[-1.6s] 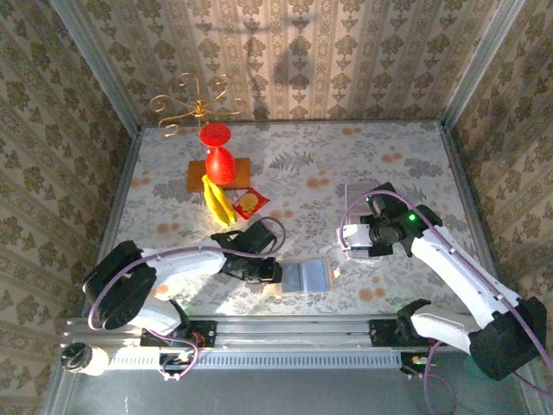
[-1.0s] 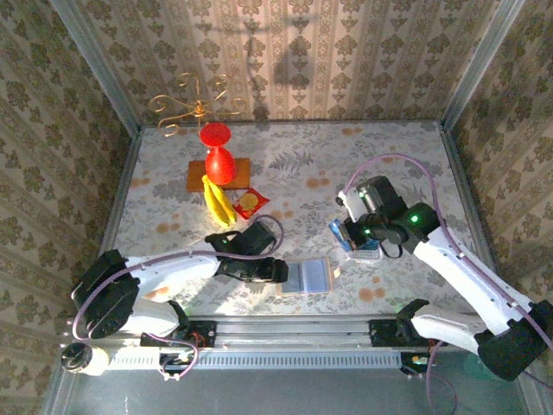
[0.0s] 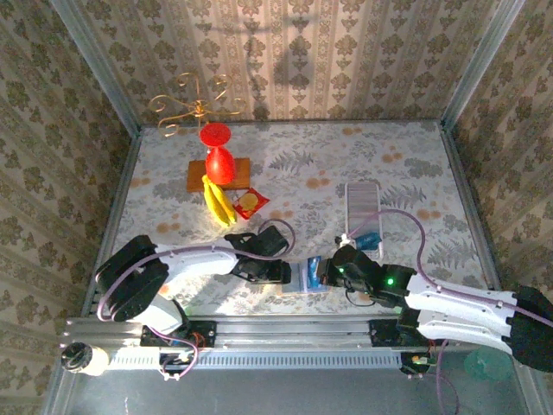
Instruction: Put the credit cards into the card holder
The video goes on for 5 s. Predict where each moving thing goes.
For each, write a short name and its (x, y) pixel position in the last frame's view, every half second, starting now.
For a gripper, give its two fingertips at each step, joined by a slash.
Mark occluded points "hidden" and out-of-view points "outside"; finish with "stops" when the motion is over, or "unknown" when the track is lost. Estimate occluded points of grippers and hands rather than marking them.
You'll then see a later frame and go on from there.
blue credit card: (314, 271) (310, 269) (306, 266) (304, 269) (303, 272) (302, 275) (302, 277) (297, 277) (292, 279) (289, 281) (288, 282)
robot's right gripper: (319, 268)/(319, 268) (313, 266)/(313, 266) (311, 263)/(311, 263) (310, 264)/(310, 264) (306, 266)/(306, 266) (306, 272)/(306, 272) (306, 274)/(306, 274) (305, 275)/(305, 275) (296, 275)/(298, 276) (294, 278)/(297, 279) (293, 279)/(302, 279)

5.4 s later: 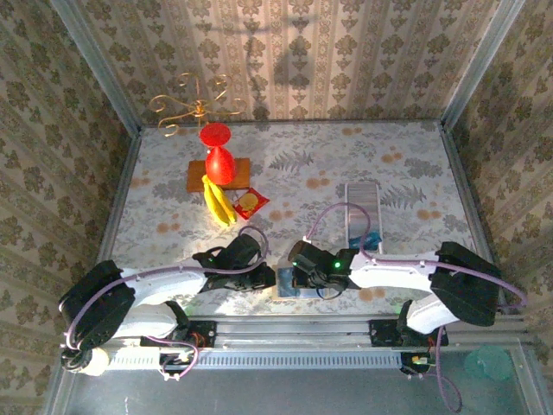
robot's right gripper: (299, 277)/(299, 277) (295, 281)/(295, 281) (302, 276)/(305, 276) (307, 281)/(317, 282) (305, 285)/(318, 287) (307, 288)/(323, 289) (300, 287)/(315, 288) (299, 289)/(315, 290) (287, 286)/(302, 287) (282, 284)/(296, 286) (270, 280)/(283, 282)

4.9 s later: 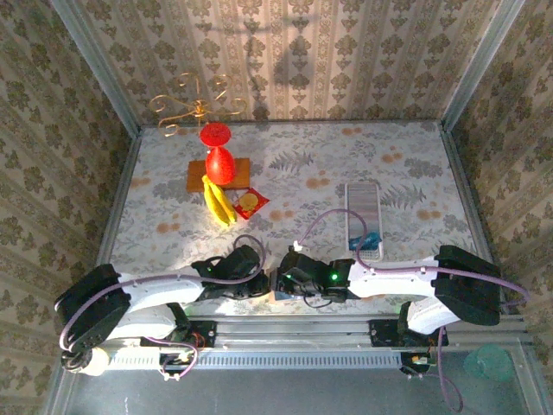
blue credit card: (365, 241) (365, 241) (365, 241) (364, 241) (364, 240) (364, 240) (364, 240) (363, 240) (363, 240) (361, 236) (351, 233)
robot's left gripper: (267, 287)/(270, 287) (257, 287)/(264, 285) (235, 282)/(245, 278) (236, 275)/(249, 272) (234, 269)/(248, 266) (240, 266)/(253, 264) (243, 264)/(257, 262) (247, 260)/(258, 258) (248, 259)/(259, 256) (251, 262)/(266, 259) (264, 274)/(283, 273)
robot's right gripper: (274, 281)/(287, 283) (260, 280)/(272, 281) (271, 254)/(281, 253) (345, 232)/(353, 214) (372, 238)/(370, 219) (368, 234)/(364, 218) (369, 239)/(365, 223) (366, 237)/(365, 232) (367, 240)/(367, 240) (365, 239)/(365, 239) (357, 236)/(357, 236)

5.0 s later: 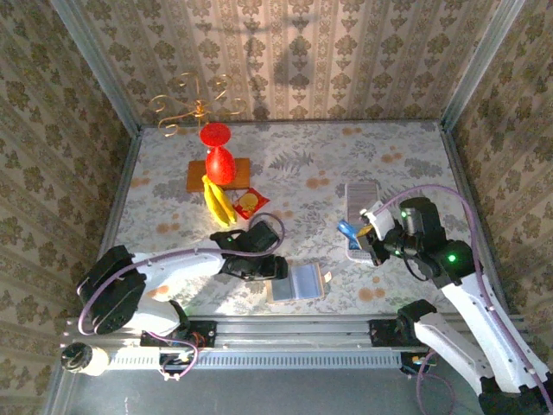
blue credit card: (351, 233) (341, 265) (329, 272) (316, 279) (303, 285) (297, 287) (292, 288) (292, 286) (291, 284) stops
robot's left gripper: (264, 274)/(283, 273) (262, 282)/(283, 281) (262, 286)/(280, 285) (265, 288)/(278, 287) stops
robot's right gripper: (357, 236)/(357, 236) (346, 266)/(346, 266) (329, 278)/(329, 278) (321, 280)/(321, 280) (309, 287)/(309, 287) (304, 290)/(304, 290) (298, 290)/(298, 290) (299, 286)/(299, 286) (296, 285)/(296, 285) stops

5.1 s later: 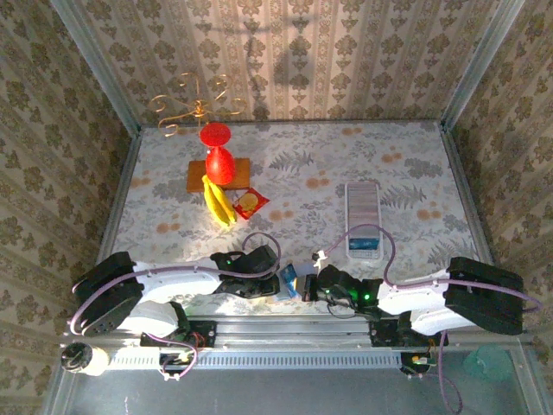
robot's right gripper: (297, 282)/(297, 282) (298, 280)/(298, 280) (297, 279)/(297, 279) (292, 282)/(297, 283) (286, 281)/(303, 282) (284, 280)/(309, 280) (301, 277)/(312, 277) (307, 275)/(307, 275) (299, 279)/(299, 279) (299, 278)/(300, 278) (305, 282)/(305, 282)

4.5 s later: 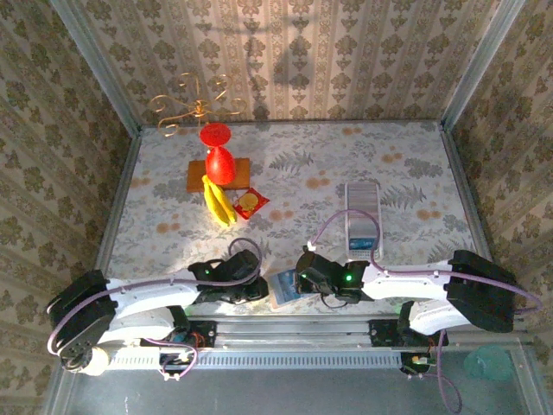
robot's right gripper: (299, 278)/(300, 278) (305, 282)/(305, 282) (297, 284)/(297, 284) (291, 289)/(291, 289) (300, 285)/(308, 286) (299, 287)/(310, 288) (295, 286)/(306, 287) (290, 284)/(301, 285) (289, 285)/(297, 287) (287, 286)/(291, 286) (285, 286)/(292, 287)

